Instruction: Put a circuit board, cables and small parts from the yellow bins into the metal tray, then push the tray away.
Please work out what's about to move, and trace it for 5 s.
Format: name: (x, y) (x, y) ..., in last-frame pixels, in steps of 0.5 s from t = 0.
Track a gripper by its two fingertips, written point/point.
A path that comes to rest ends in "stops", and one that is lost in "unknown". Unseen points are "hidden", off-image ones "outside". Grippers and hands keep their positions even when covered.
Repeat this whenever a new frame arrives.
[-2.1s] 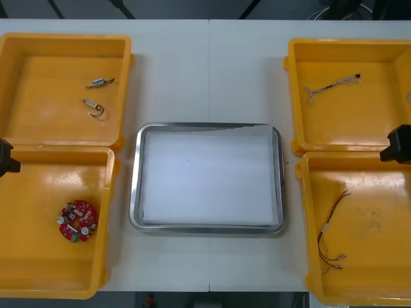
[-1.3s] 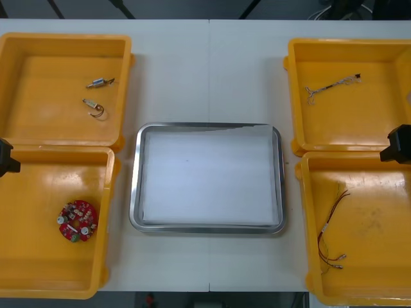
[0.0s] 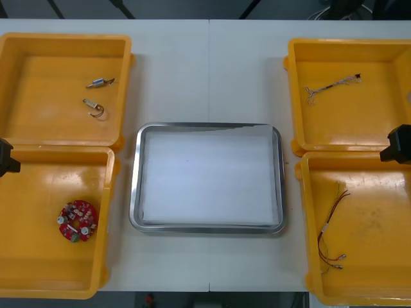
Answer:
left gripper: (19, 165)/(19, 169) (19, 165)/(19, 169) (19, 165)/(19, 169) (19, 165)/(19, 169) (20, 169)/(19, 175) (25, 177)/(25, 183) (35, 189)/(34, 194) (49, 200)/(47, 205) (55, 210)/(52, 215) (61, 219)/(59, 225) (66, 221)/(62, 229)
right gripper: (381, 154)/(381, 159) (381, 154)/(381, 159) (381, 154)/(381, 159) (381, 155)/(381, 160) (381, 163)/(384, 169) (364, 180)/(386, 194) (348, 194)/(371, 212) (334, 204)/(354, 224) (325, 211)/(343, 230) (321, 215)/(338, 235) (318, 220)/(336, 240)

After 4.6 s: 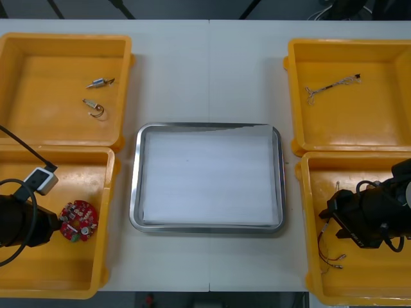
red round circuit board: (78, 221) (78, 221) (78, 221) (78, 221) (78, 221) (78, 221) (76, 220) (74, 219) (64, 221) (37, 201) (10, 182)
red, black and yellow cable: (330, 230) (330, 230) (330, 230) (330, 230) (330, 230) (332, 237) (341, 228) (352, 214) (377, 191) (382, 167) (379, 154)
left gripper: (62, 221)/(60, 228) (67, 221)/(63, 229) (70, 221)/(66, 231) (71, 221)/(66, 230) (73, 223)/(68, 232) (73, 224)/(70, 231) (71, 223)/(69, 229) (69, 222)/(67, 228) (57, 222)/(55, 228) (29, 198)/(27, 204) (0, 180)/(0, 186)
right gripper: (320, 216)/(338, 235) (318, 221)/(336, 241) (317, 225)/(335, 245) (317, 226)/(333, 246) (317, 228)/(333, 248) (321, 235)/(326, 243) (333, 227)/(337, 232) (347, 215)/(351, 221) (368, 200)/(372, 205) (384, 179)/(387, 184) (387, 168)/(391, 172)

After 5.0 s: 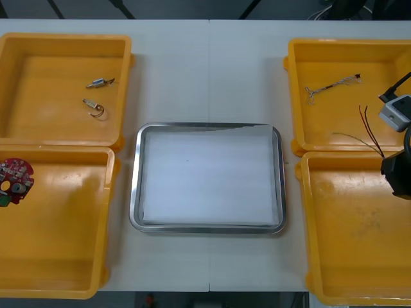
red round circuit board: (10, 182) (39, 174) (67, 165) (101, 173) (134, 181) (157, 188) (163, 193) (169, 195) stops
red, black and yellow cable: (379, 154) (381, 158) (383, 162) (383, 162) (383, 162) (383, 162) (383, 162) (383, 162) (383, 162) (382, 164) (378, 170)
left gripper: (0, 180)/(0, 186) (30, 170)/(29, 176) (59, 160)/(58, 166) (92, 169)/(91, 175) (125, 178)/(124, 184) (148, 186)/(147, 192) (155, 192)/(154, 198) (161, 193)/(160, 200) (164, 189)/(158, 204) (158, 179)/(145, 198) (108, 138)/(93, 157)
right gripper: (387, 168)/(391, 172) (390, 171)/(394, 175) (394, 173)/(398, 177) (393, 173)/(397, 177) (393, 173)/(397, 177) (393, 173)/(397, 177) (393, 173)/(397, 177) (393, 173)/(397, 177) (393, 173)/(397, 177) (392, 174)/(396, 178) (388, 179)/(391, 184)

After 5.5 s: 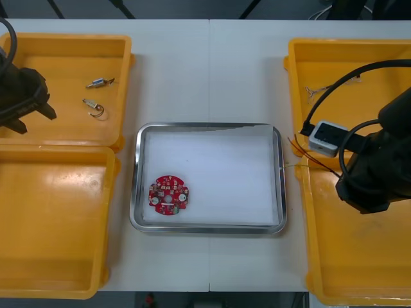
red, black and yellow cable: (334, 176) (284, 185) (247, 194) (233, 197) stops
left gripper: (53, 117)/(24, 132) (25, 72)/(5, 92) (19, 43)/(8, 65) (48, 38)/(40, 62) (85, 44)/(83, 66) (89, 54)/(91, 71) (93, 68)/(94, 83) (98, 74)/(100, 89) (99, 77)/(102, 91) (99, 80)/(101, 90) (93, 82)/(93, 90)
right gripper: (345, 182)/(347, 187) (295, 186)/(296, 192) (255, 195)/(255, 200) (240, 201)/(240, 208) (240, 200)/(240, 213) (251, 187)/(253, 211) (281, 140)/(287, 164) (321, 107)/(323, 130) (344, 90)/(345, 114) (359, 71)/(359, 95) (353, 59)/(352, 80)

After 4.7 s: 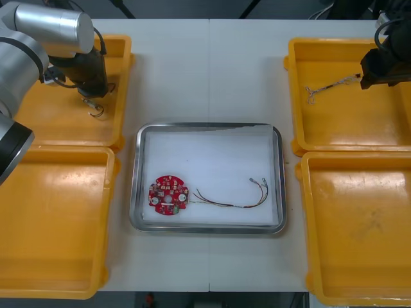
small silver motor with wires: (101, 85) (92, 88) (85, 73) (88, 63) (108, 82) (136, 117) (160, 147) (169, 156) stops
white twisted wire harness: (332, 87) (332, 87) (332, 87) (332, 87) (332, 87) (332, 87) (331, 86) (336, 91) (348, 100) (363, 108) (363, 108)
left gripper: (98, 81)/(100, 89) (89, 83)/(89, 90) (86, 69)/(82, 76) (93, 59)/(85, 67) (114, 77)/(105, 85) (141, 110)/(132, 116) (164, 140)/(156, 144) (173, 150)/(165, 154) (177, 149)/(165, 155) (181, 146)/(161, 157) (181, 142)/(157, 157)
right gripper: (364, 63)/(363, 87) (345, 56)/(345, 76) (338, 69)/(342, 86) (335, 78)/(342, 94) (332, 81)/(339, 97) (326, 82)/(333, 98) (321, 84)/(326, 96) (324, 90)/(328, 98) (339, 95)/(342, 101) (363, 98)/(367, 103) (362, 105)/(365, 108)

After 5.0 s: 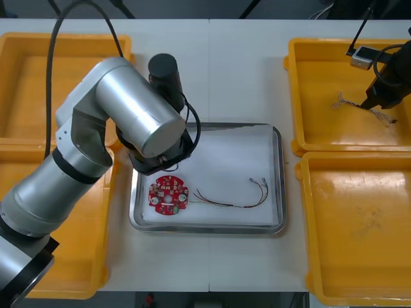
white twisted wire harness: (363, 108) (363, 108) (363, 108) (363, 109) (363, 110) (361, 110) (363, 100) (366, 83) (350, 86) (314, 103) (273, 131)
left gripper: (181, 142)/(157, 157) (167, 112)/(141, 127) (114, 74)/(95, 96) (89, 60)/(73, 85) (82, 64)/(68, 86) (83, 72)/(69, 92) (94, 85)/(80, 103) (100, 95)/(85, 111) (102, 100)/(88, 115) (98, 102)/(90, 111) (94, 103)/(88, 109)
right gripper: (362, 105)/(365, 108) (362, 103)/(367, 108) (359, 108)/(369, 109) (358, 110)/(367, 111) (357, 111)/(363, 113) (356, 109)/(361, 112) (366, 96)/(370, 100) (371, 79)/(375, 83) (353, 81)/(358, 87) (317, 98)/(323, 104) (276, 127)/(279, 133)

